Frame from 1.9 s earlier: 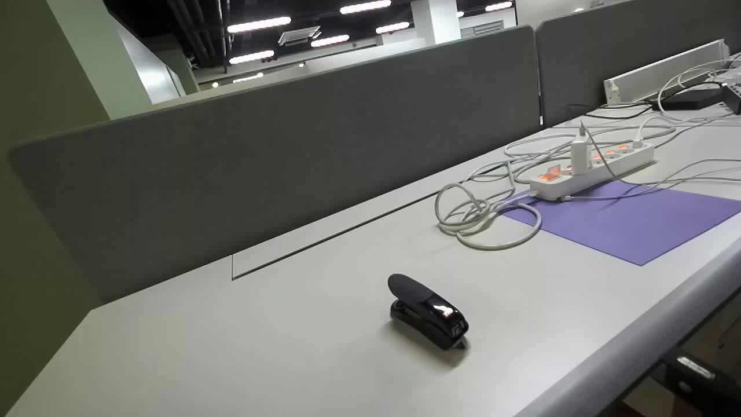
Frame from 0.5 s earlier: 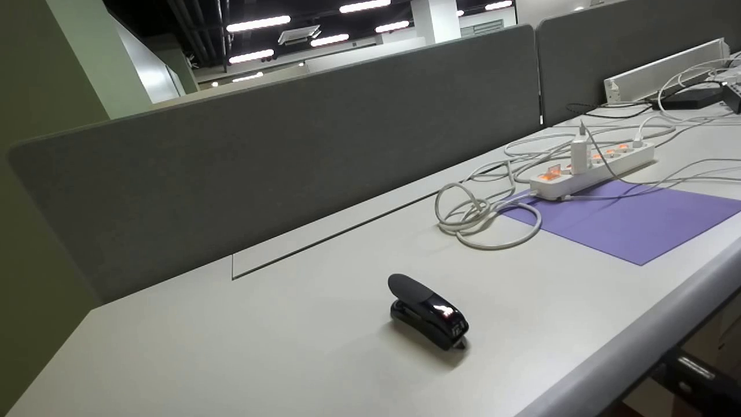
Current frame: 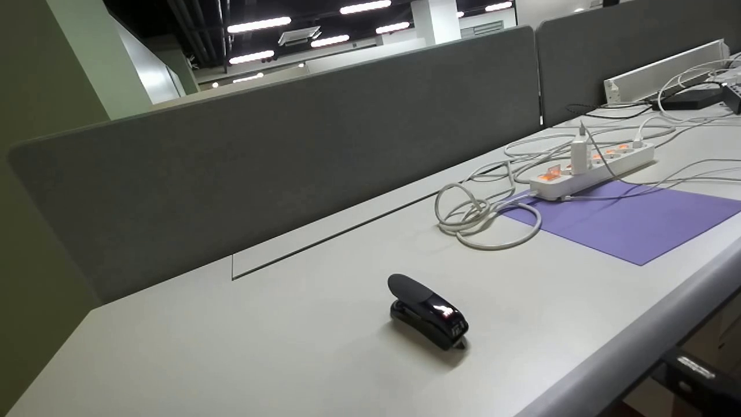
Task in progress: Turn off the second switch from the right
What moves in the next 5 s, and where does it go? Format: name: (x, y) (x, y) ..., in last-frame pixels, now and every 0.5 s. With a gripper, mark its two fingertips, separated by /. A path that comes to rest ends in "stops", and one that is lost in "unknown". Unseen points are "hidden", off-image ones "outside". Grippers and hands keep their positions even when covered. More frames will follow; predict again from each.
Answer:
black robot gripper: outside outside outside outside outside (618, 60)/(655, 53) (608, 68)/(644, 59) (601, 74)/(635, 64) (589, 94)/(619, 85) (586, 110)/(608, 104) (591, 118)/(605, 115)

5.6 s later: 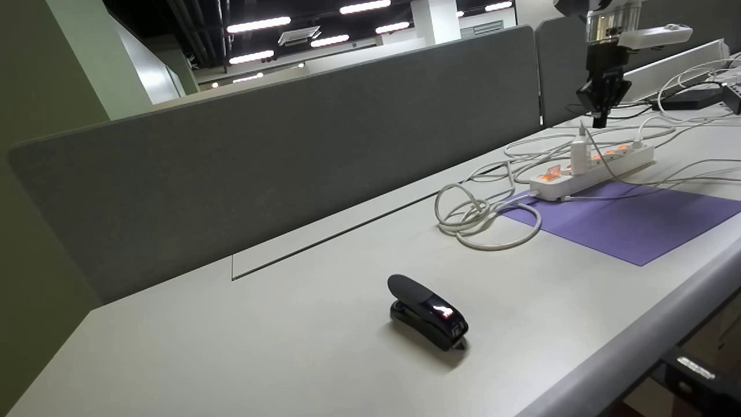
black robot gripper: (597, 127)/(602, 127) (601, 135)/(606, 135) (604, 143)/(608, 142) (600, 146)/(604, 146) (599, 149)/(603, 149) (599, 153)/(603, 152) stops

